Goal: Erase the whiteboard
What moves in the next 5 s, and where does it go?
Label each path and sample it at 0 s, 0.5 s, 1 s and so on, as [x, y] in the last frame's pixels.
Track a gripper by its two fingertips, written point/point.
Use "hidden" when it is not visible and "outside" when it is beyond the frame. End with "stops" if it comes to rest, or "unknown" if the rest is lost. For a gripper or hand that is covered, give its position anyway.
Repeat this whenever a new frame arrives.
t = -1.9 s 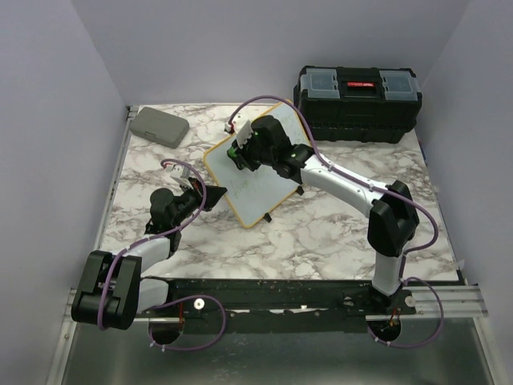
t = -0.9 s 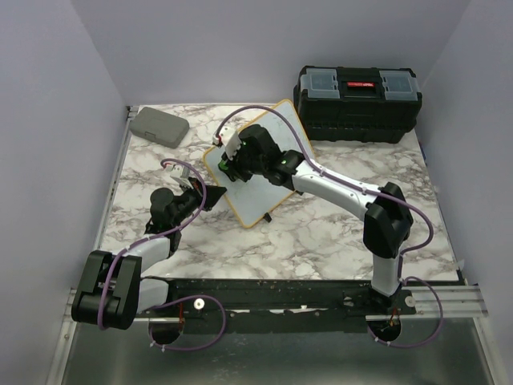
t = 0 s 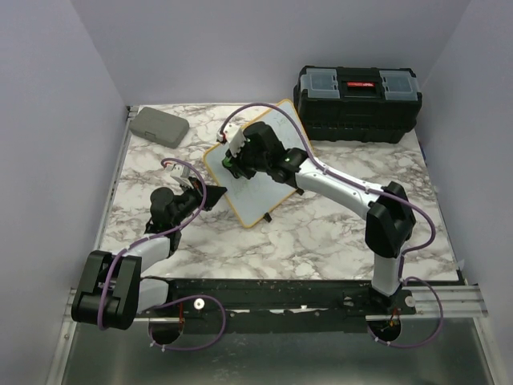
green-knobbed black eraser: [231, 167] [237, 155] [233, 164] [234, 148] [237, 153] [238, 154] [239, 154] [238, 158] [239, 152] stops
robot's right gripper: [235, 165]/[236, 165] [239, 154]/[240, 153] [237, 163]/[238, 162] [237, 147]/[238, 146] [246, 167]/[246, 166] [239, 146]/[240, 145] [242, 159]/[243, 158] [237, 155]/[238, 154] [244, 154]/[245, 153] [240, 148]/[241, 147] [245, 151]/[246, 151]

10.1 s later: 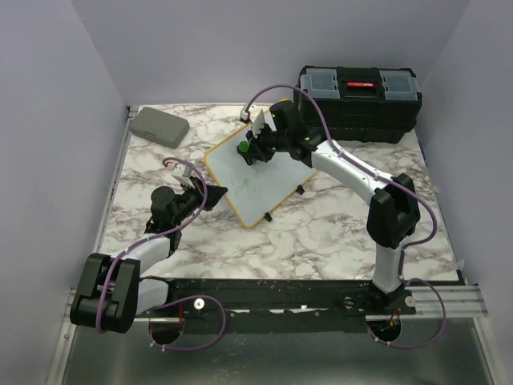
green-knobbed black eraser: [245, 152] [248, 152] [245, 148] [249, 149] [250, 152] [252, 143] [253, 138] [253, 142] [255, 150] [256, 147] [258, 143]
robot's right gripper: [247, 154]/[247, 153] [250, 152]/[251, 152] [247, 158]/[248, 157] [254, 153]/[254, 152] [249, 153]/[249, 153] [257, 141]/[257, 141] [253, 154]/[253, 153] [256, 137]/[256, 137] [257, 151]/[257, 150] [254, 135]/[254, 134] [260, 158]/[260, 157]

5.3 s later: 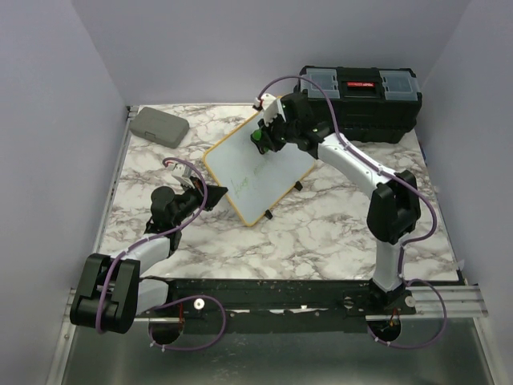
green-knobbed black eraser: [259, 141] [258, 139] [258, 136] [259, 143] [261, 146] [264, 150] [259, 131] [262, 142] [259, 133] [260, 137] [262, 139]
robot's left gripper: [228, 188]/[228, 188] [228, 188]/[228, 188] [228, 188]/[228, 188] [228, 188]/[228, 188] [228, 188]/[228, 188] [228, 188]/[228, 188] [229, 188]/[229, 188] [229, 188]/[229, 188] [229, 188]/[229, 188] [229, 188]/[231, 188] [225, 176]/[231, 177]
robot's right gripper: [261, 142]/[262, 141] [258, 148]/[258, 148] [260, 140]/[261, 140] [260, 156]/[261, 155] [260, 135]/[261, 134] [264, 152]/[265, 152] [258, 128]/[259, 128] [263, 147]/[264, 147] [260, 132]/[260, 132] [261, 143]/[262, 143] [263, 139]/[264, 138]

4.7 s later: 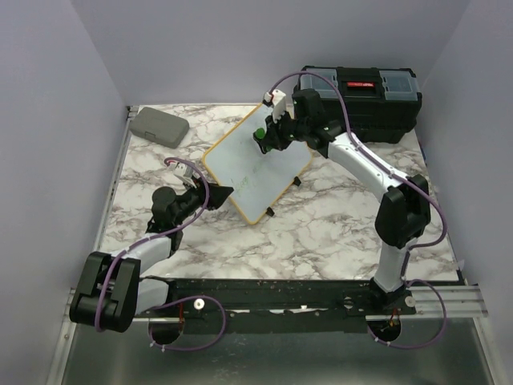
green-knobbed black eraser: [261, 140] [263, 139] [267, 139] [272, 140] [273, 144] [271, 140] [269, 130] [269, 137] [273, 132] stops
yellow-framed whiteboard: [259, 160] [259, 160] [261, 161] [264, 162] [269, 162] stops
robot's left gripper: [228, 185]/[233, 187] [225, 172]/[230, 172] [229, 172]/[229, 172] [234, 174]/[234, 174] stops
robot's right gripper: [262, 142]/[263, 141] [265, 140]/[266, 139] [269, 138]/[270, 138] [273, 141]/[274, 140] [273, 145]/[274, 144] [272, 141]/[273, 141] [271, 130]/[272, 129] [269, 139]/[269, 138] [276, 132]/[277, 131] stops

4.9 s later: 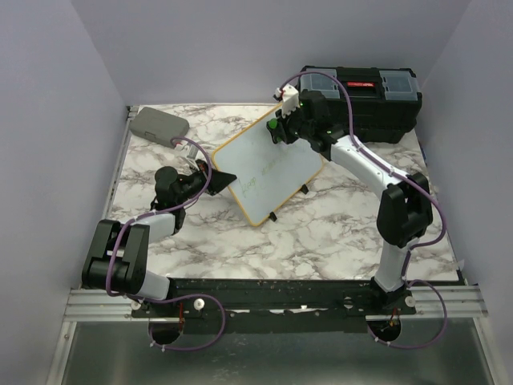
green-knobbed black eraser: [274, 131] [272, 136] [274, 136] [276, 136] [272, 140] [269, 143] [276, 139] stops
robot's right gripper: [276, 131]/[277, 130] [273, 136]/[274, 135] [277, 138]/[277, 137] [275, 137]/[276, 137] [278, 132]/[279, 131] [269, 145]/[270, 144] [281, 136]/[282, 135] [276, 139]/[277, 139] [276, 136]/[277, 136] stops

